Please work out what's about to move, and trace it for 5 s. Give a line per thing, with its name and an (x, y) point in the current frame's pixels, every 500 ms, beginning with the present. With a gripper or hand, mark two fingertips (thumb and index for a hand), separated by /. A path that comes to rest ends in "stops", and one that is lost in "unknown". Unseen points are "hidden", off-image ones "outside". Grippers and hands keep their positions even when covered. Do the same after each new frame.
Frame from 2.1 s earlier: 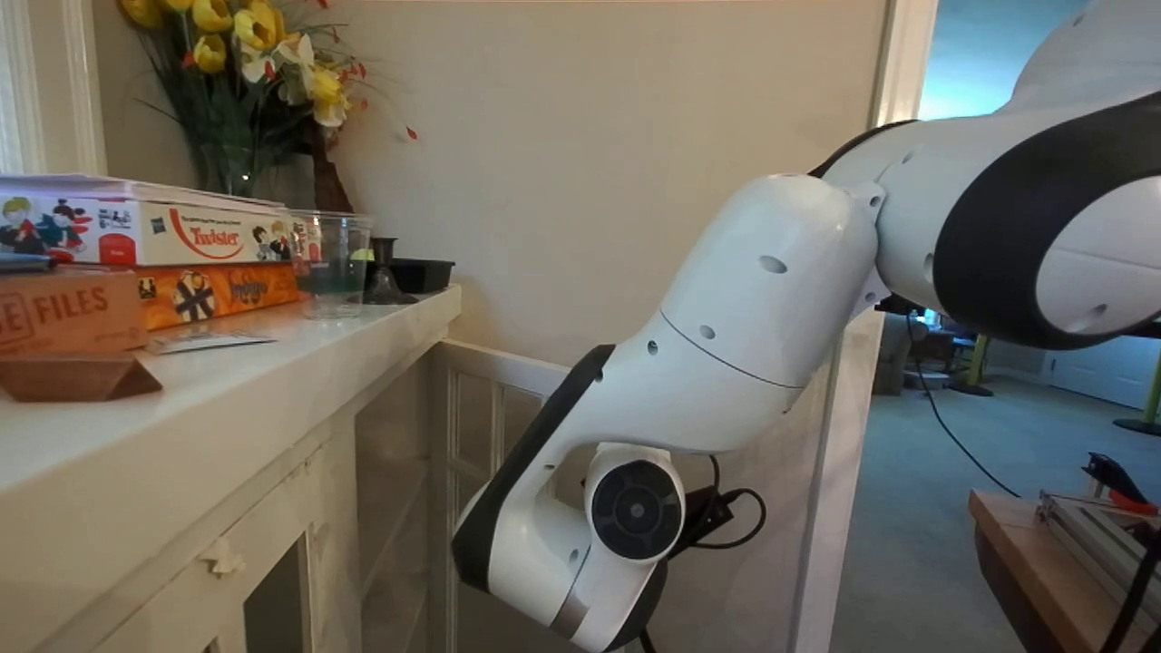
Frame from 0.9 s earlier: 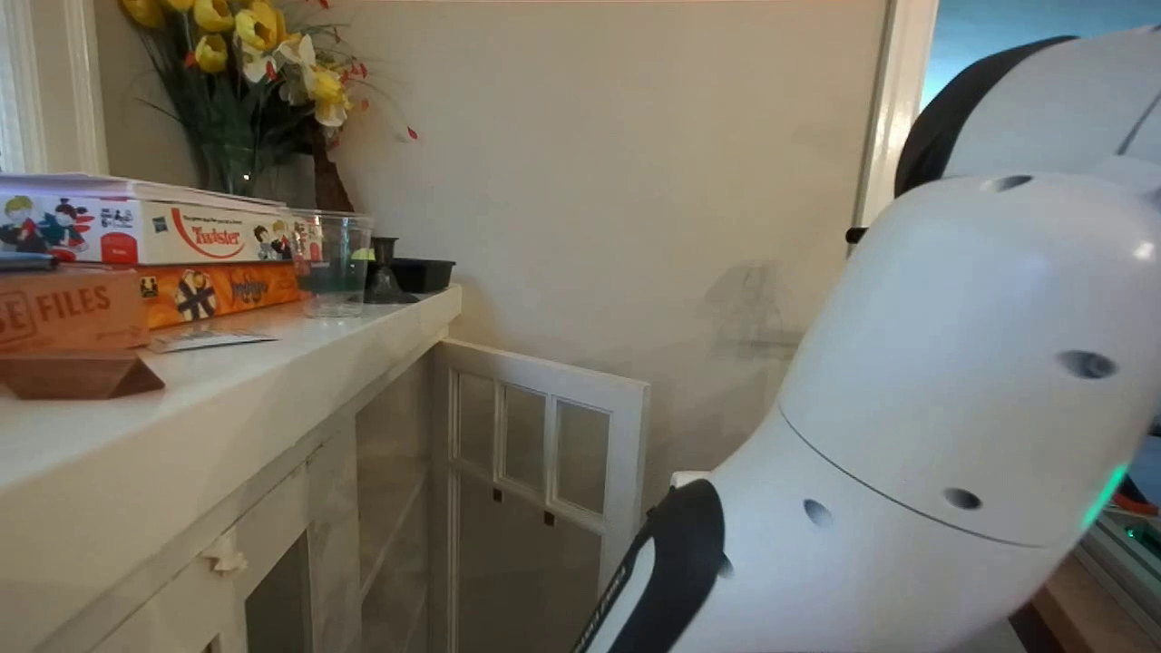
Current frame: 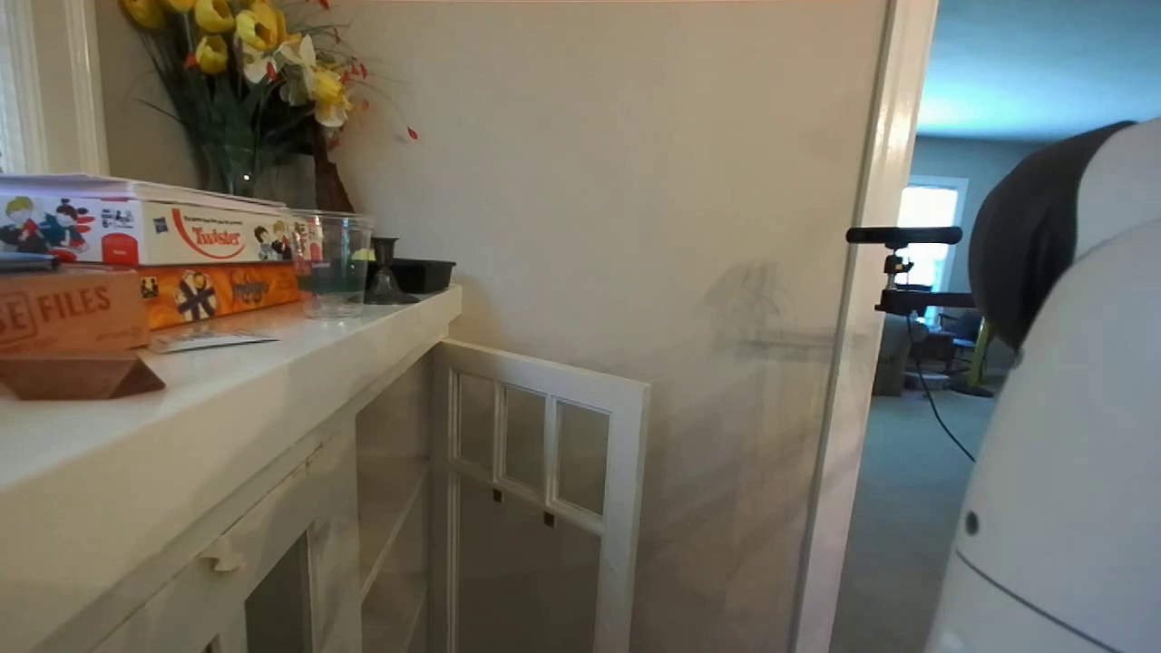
human hand: outside outside outside outside outside outside outside (1121, 243)/(1112, 238) (1126, 230)/(1120, 213) outside outside
gripper: outside outside outside outside outside (629, 619)/(629, 619) (664, 575)/(664, 575) (692, 520)/(691, 520) (719, 463)/(698, 478) (727, 459)/(695, 483) (717, 436)/(670, 470)

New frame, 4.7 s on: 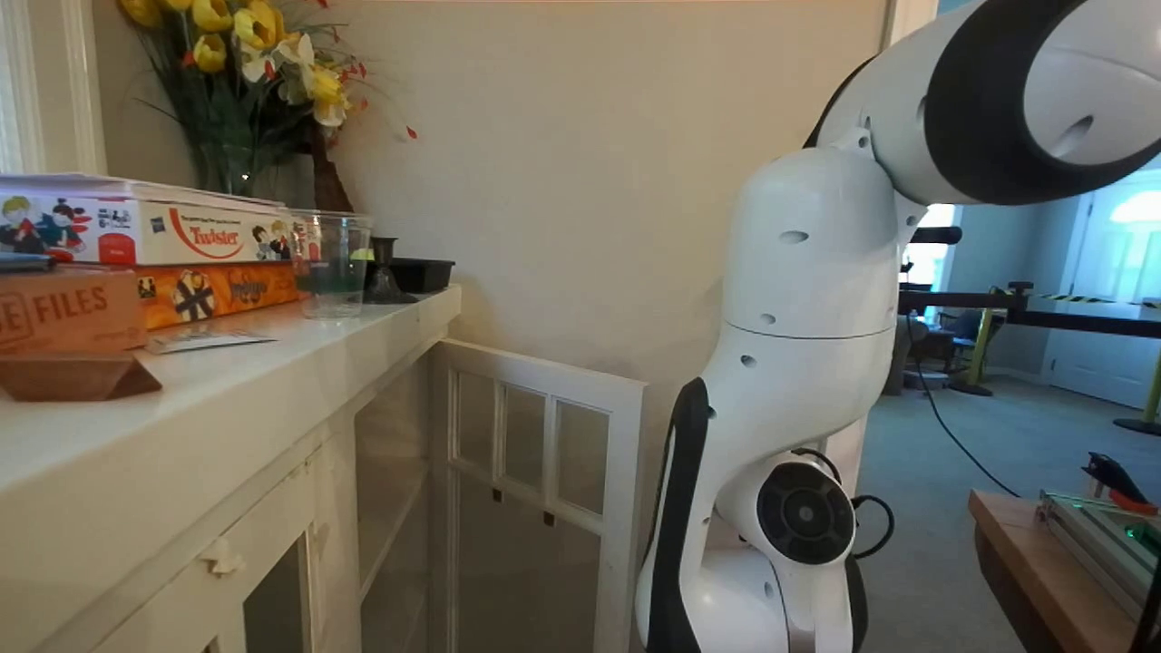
gripper: (729, 460)/(694, 486) (701, 419)/(658, 447) (688, 406)/(668, 415) (662, 423)/(662, 423) (648, 405)/(647, 405) (661, 397)/(661, 397) (672, 333)/(671, 333) (693, 321)/(692, 321) (666, 326)/(665, 327) (639, 358)/(638, 358) (661, 371)/(661, 372)

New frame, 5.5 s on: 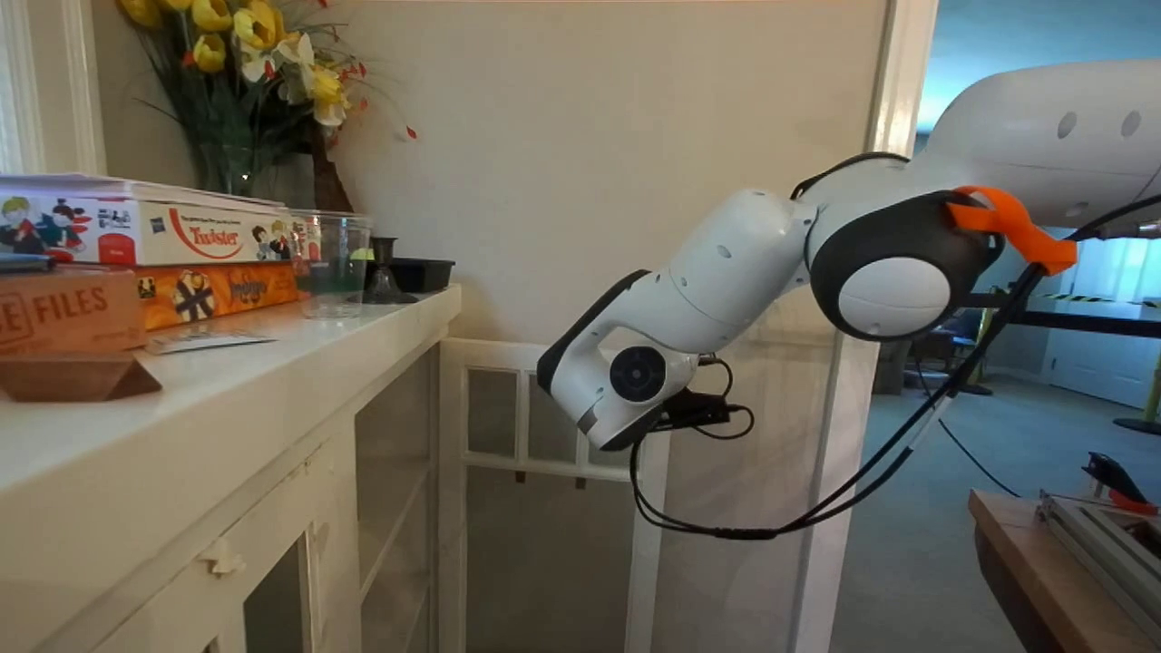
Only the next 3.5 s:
gripper: (688, 357)/(687, 357) (729, 341)/(729, 341) (723, 367)/(723, 367) (645, 391)/(645, 391) (593, 410)/(592, 411) (606, 411)/(605, 412) (655, 382)/(654, 383) (659, 379)/(659, 379)

